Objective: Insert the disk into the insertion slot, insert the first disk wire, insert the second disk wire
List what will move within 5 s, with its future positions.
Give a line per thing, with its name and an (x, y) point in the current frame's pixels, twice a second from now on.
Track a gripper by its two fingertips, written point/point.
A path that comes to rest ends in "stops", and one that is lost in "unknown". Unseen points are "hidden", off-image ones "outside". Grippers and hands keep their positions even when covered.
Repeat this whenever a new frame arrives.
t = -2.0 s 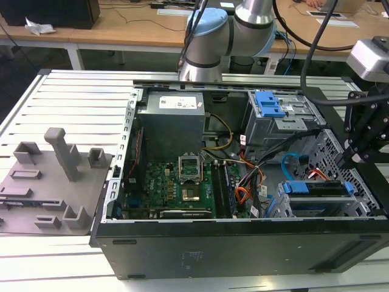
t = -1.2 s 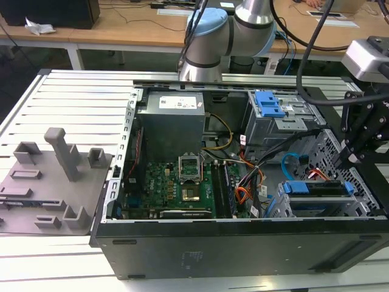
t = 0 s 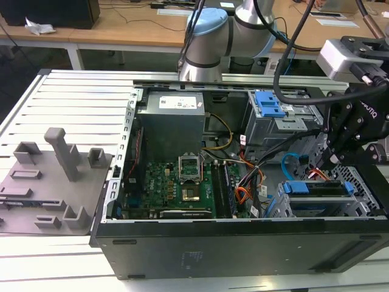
gripper: (326, 161)/(326, 162) (326, 161)/(326, 162) (325, 160)/(327, 163) (322, 155)/(330, 168) (322, 155)/(331, 169) (322, 155)/(331, 169) (323, 154)/(333, 167) (323, 154)/(333, 167) (320, 149)/(329, 161) (317, 144)/(326, 156) (313, 144)/(322, 156)

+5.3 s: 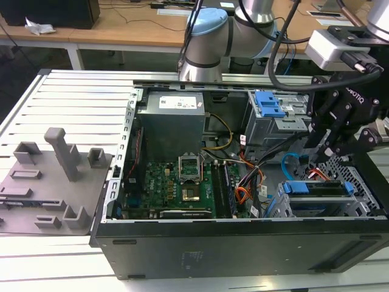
gripper: (312, 144)/(321, 156) (311, 144)/(320, 157) (309, 144)/(318, 156) (305, 144)/(314, 156) (302, 148)/(311, 159) (301, 151)/(310, 163) (301, 152)/(309, 163) (304, 156)/(306, 159) (304, 156)/(306, 159) (306, 161)/(309, 164) (310, 169)/(313, 173)

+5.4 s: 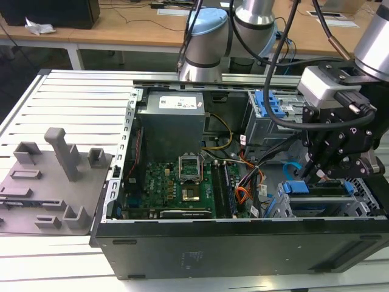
blue SATA cable: (294, 171) (294, 172) (294, 172) (294, 172) (295, 171) (296, 170) (298, 170) (300, 169) (303, 169) stops
gripper: (311, 172)/(313, 175) (311, 173)/(313, 177) (311, 173)/(313, 177) (311, 173)/(313, 177) (310, 173)/(312, 176) (310, 172)/(311, 176) (309, 172)/(310, 175) (311, 172)/(313, 175) (319, 172)/(320, 175) stops

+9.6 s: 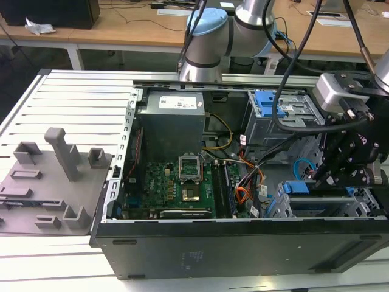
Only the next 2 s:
gripper: (322, 175)/(325, 182) (329, 165)/(332, 172) (333, 163)/(333, 163) (326, 161)/(327, 162) (326, 161)/(326, 161)

